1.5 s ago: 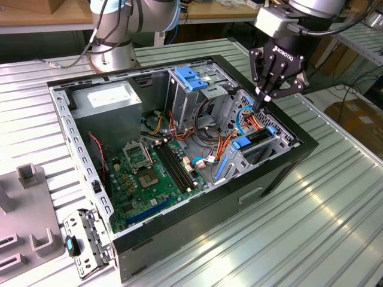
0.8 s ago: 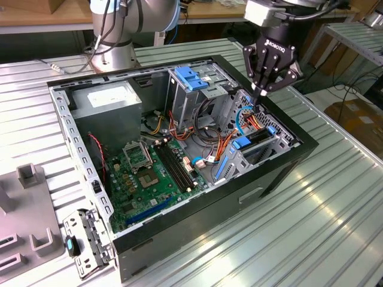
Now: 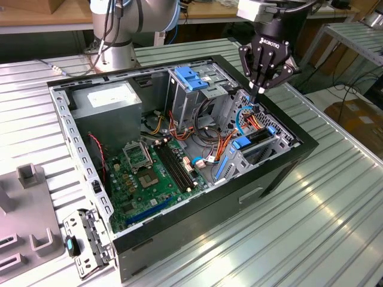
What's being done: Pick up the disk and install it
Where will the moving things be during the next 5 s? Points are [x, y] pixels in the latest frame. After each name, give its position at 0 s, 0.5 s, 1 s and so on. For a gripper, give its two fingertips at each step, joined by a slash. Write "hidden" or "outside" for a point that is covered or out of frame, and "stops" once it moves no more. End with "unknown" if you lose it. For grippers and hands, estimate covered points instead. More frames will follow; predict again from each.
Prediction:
gripper: [256, 101]/[257, 101] [258, 103]/[258, 103] [257, 103]/[260, 104] [257, 103]/[260, 104] [256, 102]/[261, 105] [253, 102]/[262, 106] [252, 102]/[261, 106] [252, 103]/[260, 107] [251, 106]/[259, 110] stops

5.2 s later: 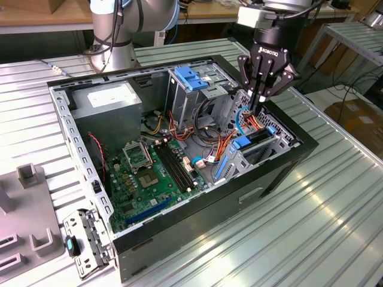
gripper: [255, 109]/[257, 110] [258, 112]/[260, 113] [256, 114]/[259, 115] [254, 113]/[256, 115] [252, 116]/[255, 117] [256, 122]/[258, 123] [258, 125]/[260, 127] [258, 126]/[260, 128] [254, 125]/[257, 126] stops

